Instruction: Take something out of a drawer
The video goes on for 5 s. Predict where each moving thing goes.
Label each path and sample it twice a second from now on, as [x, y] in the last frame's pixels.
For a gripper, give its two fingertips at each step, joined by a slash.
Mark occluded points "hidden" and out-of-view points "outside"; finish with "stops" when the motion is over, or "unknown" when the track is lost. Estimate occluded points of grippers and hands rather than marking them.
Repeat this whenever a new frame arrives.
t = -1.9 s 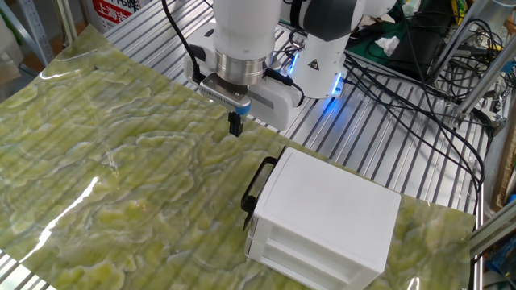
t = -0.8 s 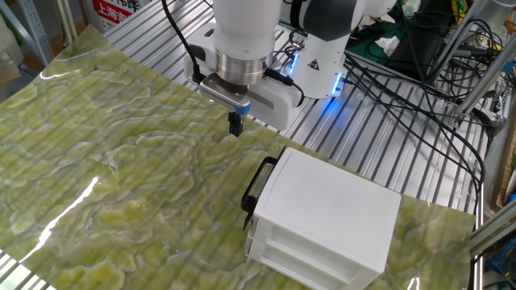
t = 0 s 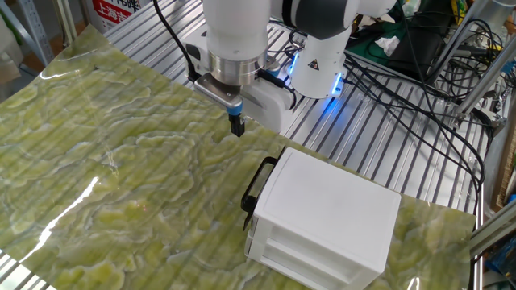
gripper: [237, 133]/[237, 133] [237, 134]/[237, 134] [237, 134]/[237, 134] [236, 135]/[236, 135] [236, 135]/[236, 135] [235, 134]/[235, 134] [235, 133]/[235, 133] [236, 134]/[236, 134] [241, 139]/[241, 139] [248, 150]/[248, 150] [251, 162]/[251, 162]

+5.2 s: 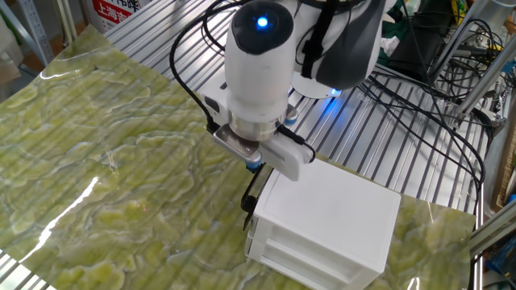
gripper: [252, 170]/[252, 170] [252, 172]/[252, 172] [252, 172]/[252, 172] [252, 172]/[252, 172] [233, 162]/[267, 185] [220, 164]/[254, 186] [222, 164]/[257, 186] [225, 165]/[260, 186] [226, 167]/[261, 187] stops

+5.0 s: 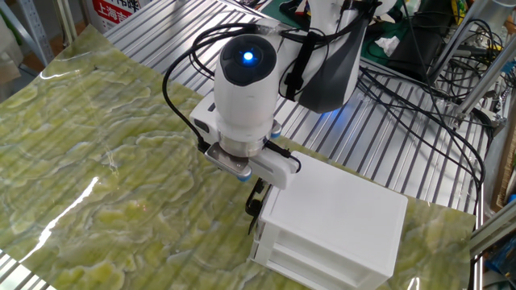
white drawer with black handle: [321, 216] [318, 215] [316, 215] [314, 214] [310, 212] [304, 210] [298, 208] [292, 206] [289, 205] [286, 204] [281, 203]
wooden block: hidden hidden hidden hidden [277, 200] [271, 198] [266, 196] [262, 194] [259, 193] [256, 192] [252, 192]
gripper: [224, 169]/[258, 189] [221, 169]/[255, 189] [218, 163]/[251, 185] [217, 162]/[250, 184] [215, 162]/[248, 184] [208, 157]/[240, 179] [201, 156]/[233, 179] [196, 155]/[229, 178] [191, 153]/[224, 175] [187, 152]/[220, 175] [182, 152]/[215, 174]

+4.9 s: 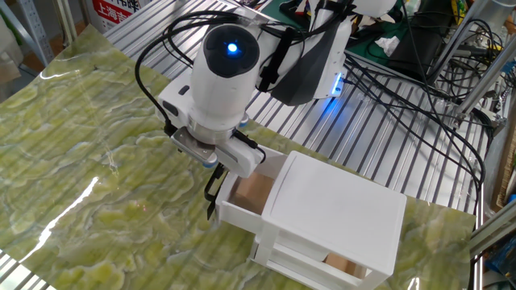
gripper: [183, 152]/[216, 174] [180, 151]/[213, 174] [184, 149]/[216, 173] [185, 143]/[217, 168] [195, 134]/[224, 162] [210, 128]/[233, 161] [232, 125]/[249, 160] [244, 124]/[256, 160] [250, 126]/[259, 163] [257, 136]/[260, 172] [259, 139]/[261, 176]

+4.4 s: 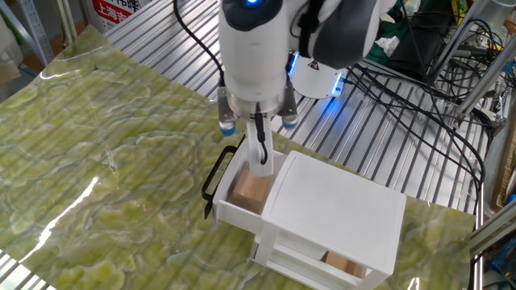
gripper: [255, 133]/[259, 170] [259, 139]/[261, 175] [263, 146]/[261, 182] [264, 157]/[259, 192] [264, 162]/[257, 198] [262, 168]/[254, 203] [260, 170]/[252, 205] [259, 173]/[251, 207] stops

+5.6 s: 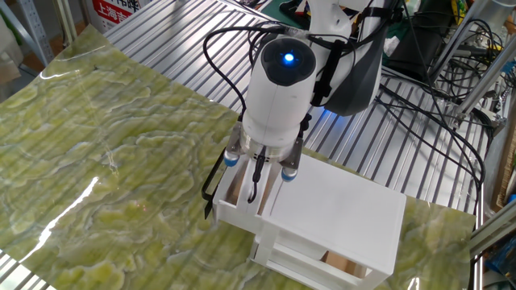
wooden block: [250, 191] [250, 188] [253, 175] [255, 171] [256, 166] [254, 161] [246, 155] [235, 149] [225, 146] [207, 145] [199, 146]
gripper: [256, 178]/[249, 205] [256, 178]/[250, 200] [256, 167]/[252, 190] [259, 165]/[255, 188] [255, 153]/[256, 176] [251, 144]/[255, 168] [241, 137]/[251, 160] [231, 133]/[245, 154] [217, 131]/[236, 150] [196, 131]/[219, 147] [187, 133]/[211, 147]

